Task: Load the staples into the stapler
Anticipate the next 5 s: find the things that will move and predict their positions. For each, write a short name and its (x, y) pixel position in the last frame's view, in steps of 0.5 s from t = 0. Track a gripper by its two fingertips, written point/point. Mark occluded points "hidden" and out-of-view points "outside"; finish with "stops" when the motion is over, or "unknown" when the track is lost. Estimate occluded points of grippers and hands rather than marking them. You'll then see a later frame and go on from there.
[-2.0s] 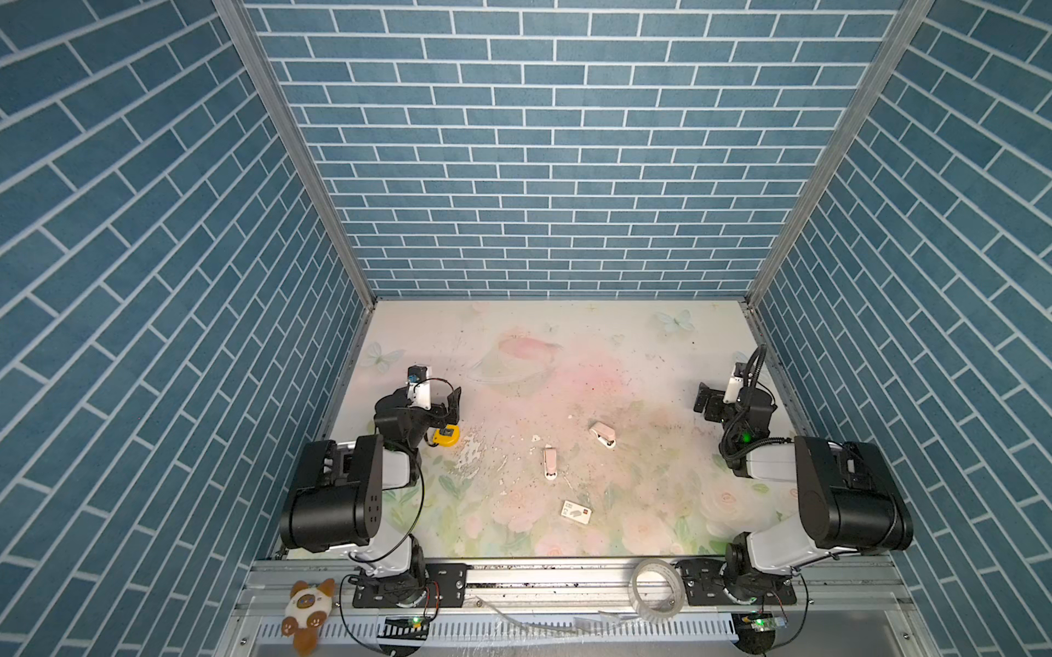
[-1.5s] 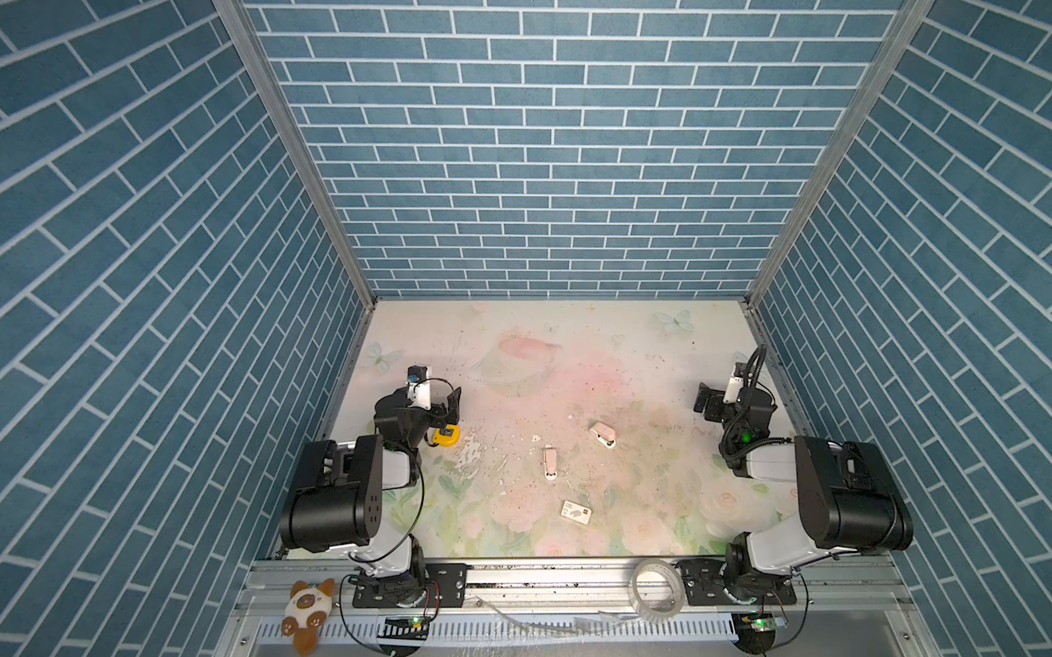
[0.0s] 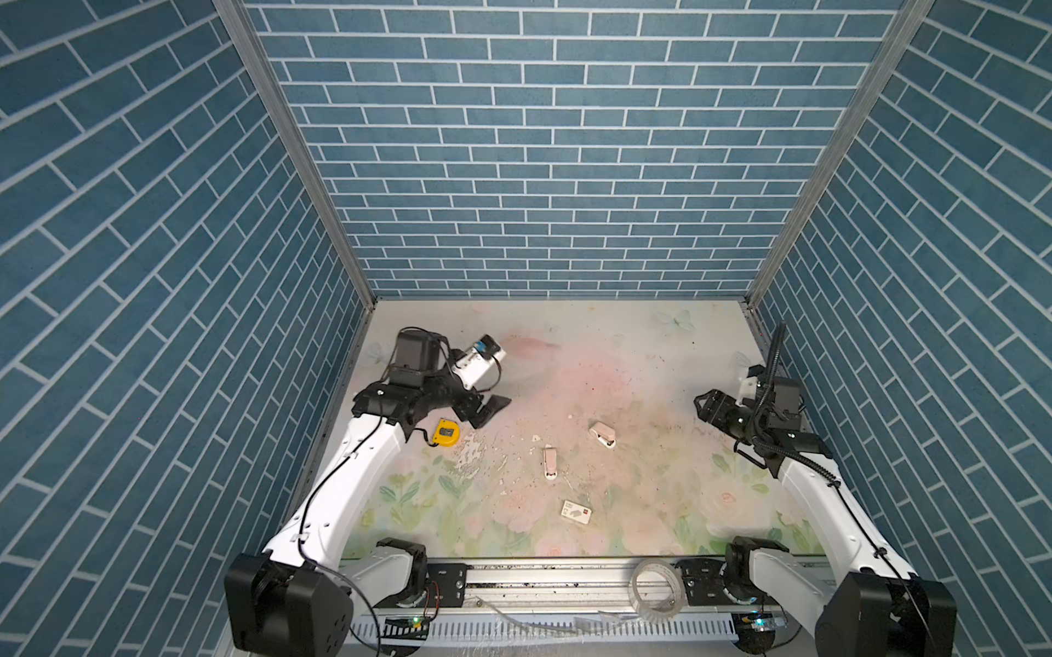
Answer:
small white staple box: (575, 512) (575, 512) (575, 512) (575, 512) (586, 507) (598, 499) stops
robot's left gripper: (481, 367)/(507, 400) (558, 449)/(559, 494) (575, 491)/(570, 531) (575, 499)/(571, 526) (578, 505)/(576, 522) (594, 496)/(593, 509) stops
robot's right gripper: (696, 400)/(721, 413) (668, 442)/(680, 454) (669, 446)/(679, 456) (671, 446)/(679, 455) (670, 447)/(678, 456) (669, 449)/(677, 458) (661, 457)/(667, 465) (643, 474)/(648, 481) (631, 482)/(636, 488) (617, 489)/(623, 494) (610, 489)/(614, 494)

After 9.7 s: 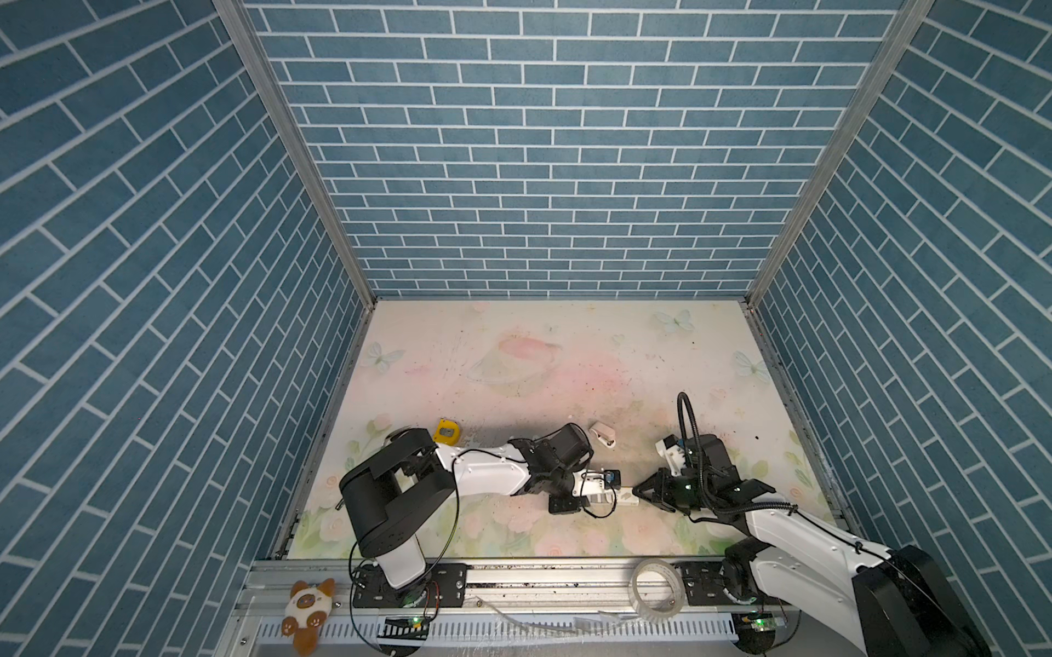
robot's left gripper: (586, 493)/(586, 506) (586, 488)/(586, 511) (594, 449)/(594, 478) (564, 439)/(554, 466) (563, 452)/(546, 475) (559, 459)/(545, 476) (558, 457)/(551, 468) (560, 450)/(553, 468) (560, 449)/(556, 466) (559, 455)/(557, 465) (567, 444)/(566, 454)
robot's right gripper: (634, 491)/(636, 492) (633, 484)/(642, 488) (644, 475)/(653, 480) (650, 474)/(660, 479) (657, 467)/(668, 472) (660, 472)/(670, 478) (661, 471)/(671, 477) (661, 473)/(671, 479) (660, 473)/(671, 479) (660, 473)/(670, 478) (635, 451)/(641, 454)

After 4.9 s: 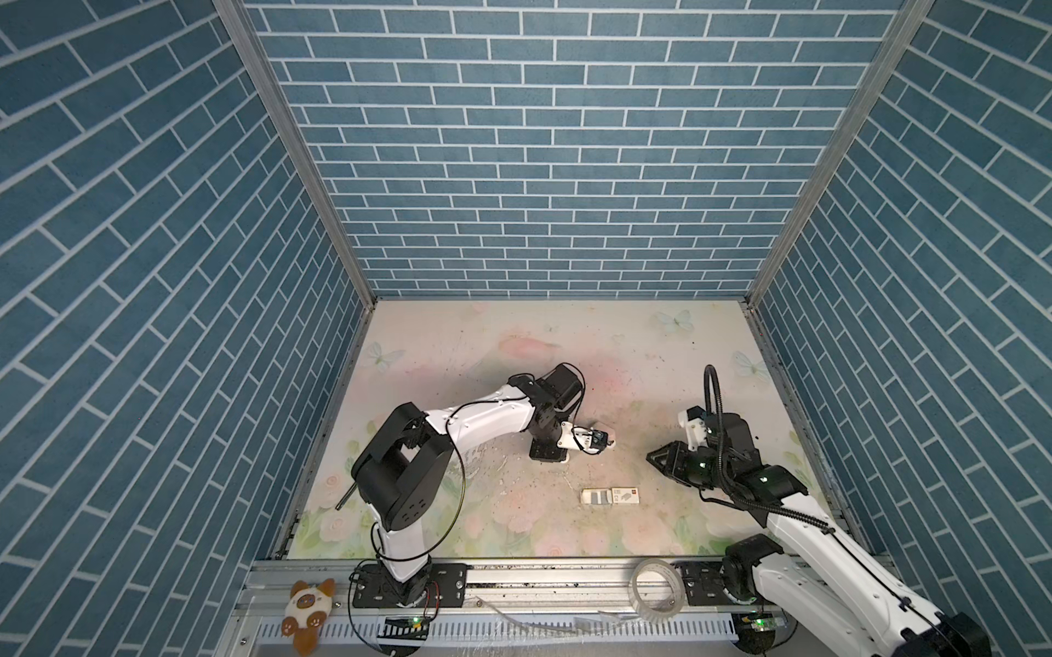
pink mini stapler: (557, 453) (563, 449) (570, 445) (574, 441) (577, 437) (582, 429) (585, 419) (594, 427) stops
robot's left gripper: (563, 449)/(561, 459) (578, 432)/(577, 442) (583, 433)/(583, 444) (585, 432)/(586, 443) (591, 426)/(593, 436) (596, 411)/(599, 421) (599, 395)/(600, 403) (610, 403)/(610, 408) stops
robot's right gripper: (648, 457)/(654, 461) (608, 442)/(614, 444) (590, 437)/(595, 439) (587, 439)/(591, 441) (582, 440)/(586, 442) (582, 440)/(590, 442) (607, 438)/(620, 432) (595, 435)/(607, 427) (587, 429)/(594, 422) stops

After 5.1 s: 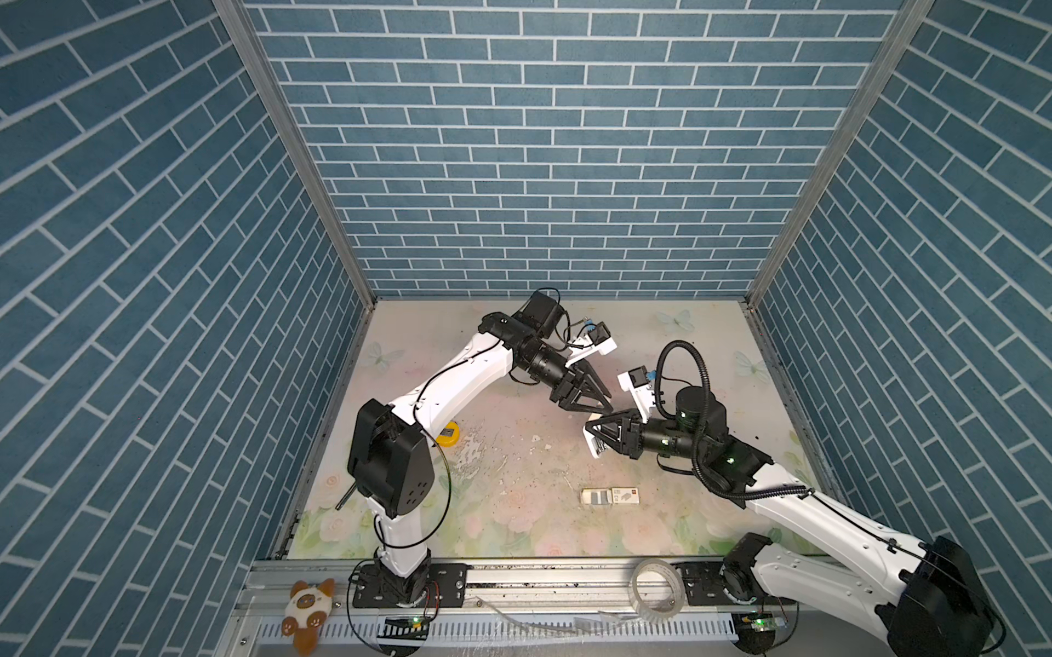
pink mini stapler: (593, 430) (626, 429) (651, 435) stops
robot's left gripper: (610, 397)/(610, 410) (580, 374)/(586, 394) (562, 373)/(568, 398) (575, 392)/(578, 417) (589, 409)/(588, 435) (599, 408)/(596, 434) (618, 421)/(610, 445) (615, 423)/(608, 443) (615, 427)/(610, 442) stops
robot's right gripper: (588, 424)/(592, 421) (617, 426)/(625, 425) (643, 433)/(653, 433) (647, 437)/(657, 436) (645, 435)/(659, 435) (647, 427)/(668, 427) (673, 448)/(692, 454) (679, 459)/(697, 466) (681, 459)/(699, 466) (682, 460)/(698, 466) (659, 456)/(672, 461)

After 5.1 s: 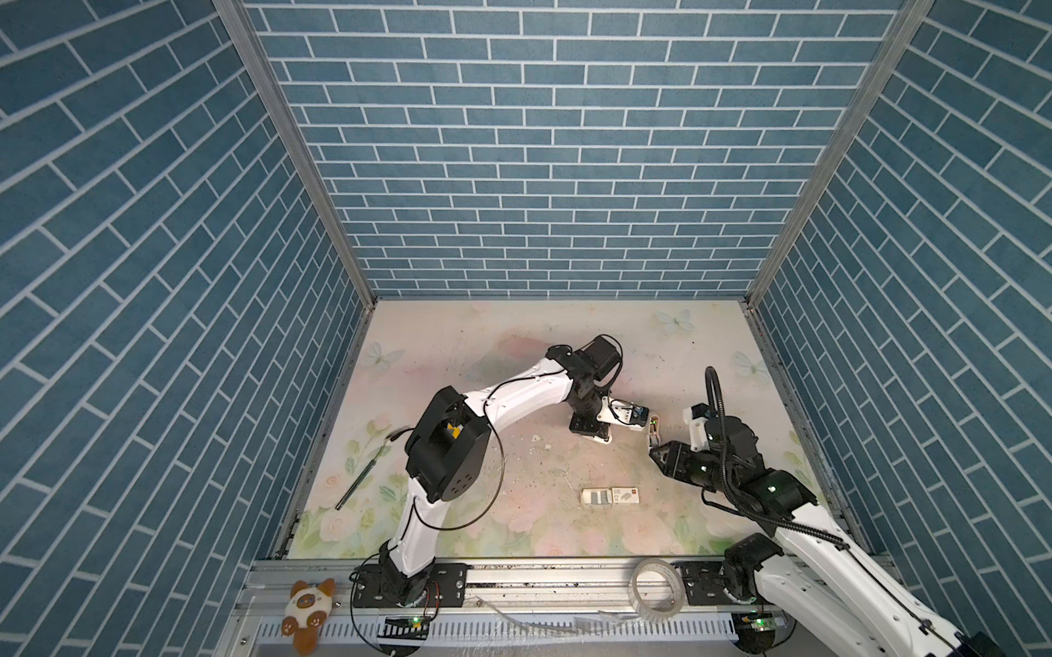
robot's left gripper: (607, 428)/(604, 437) (597, 436)/(595, 446) (598, 434)/(597, 444) (601, 433)/(600, 443) (609, 426)/(609, 436) (611, 422)/(612, 431) (603, 420)/(604, 429) (612, 417)/(612, 424) (616, 417)/(616, 423) (617, 415)/(617, 421) (615, 406)/(616, 420)
robot's right gripper: (651, 453)/(663, 457) (618, 442)/(627, 445) (605, 444)/(615, 446) (599, 443)/(608, 445) (593, 446)/(600, 448) (591, 444)/(600, 446) (608, 443)/(623, 440) (598, 449)/(610, 441) (589, 437)/(597, 430) (589, 432)/(593, 428) (589, 427)/(593, 424)

